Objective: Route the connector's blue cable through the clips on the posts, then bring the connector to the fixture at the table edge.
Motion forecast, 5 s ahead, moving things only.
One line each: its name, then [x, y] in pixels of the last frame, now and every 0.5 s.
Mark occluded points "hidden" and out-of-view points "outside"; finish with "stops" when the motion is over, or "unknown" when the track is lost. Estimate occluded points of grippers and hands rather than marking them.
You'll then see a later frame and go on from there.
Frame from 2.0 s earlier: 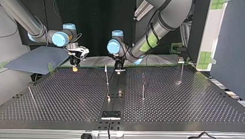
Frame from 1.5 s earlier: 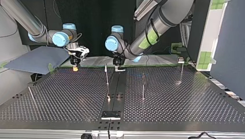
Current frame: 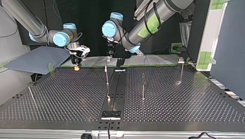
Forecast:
small cable connector: [77, 69] [78, 69] [78, 69] [78, 69] [79, 69] [79, 69] [79, 70] [71, 74] [59, 79] [46, 81] [39, 81]
thin blue cable: [137, 74] [137, 75] [138, 75] [138, 75] [138, 75] [138, 75] [138, 75] [134, 74] [127, 70] [121, 64] [117, 63]
robot's left gripper: [110, 59] [110, 57] [106, 53] [109, 52] [110, 49] [114, 43] [122, 34] [128, 27] [135, 19] [138, 17] [138, 18]
robot's right gripper: [78, 67] [79, 67] [79, 67] [80, 67] [80, 67] [80, 67] [80, 67] [73, 72] [58, 81] [45, 80] [41, 78]

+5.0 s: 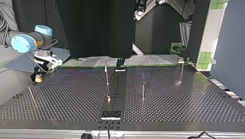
small cable connector: [39, 81] [38, 81] [36, 81] [32, 81] [31, 82] [33, 82] [33, 82] [30, 83] stops
thin blue cable: [117, 63] [116, 64] [115, 66] [113, 67] stops
robot's right gripper: [41, 78] [40, 78] [37, 78] [33, 79] [32, 80] [34, 80] [34, 80] [31, 81] stops

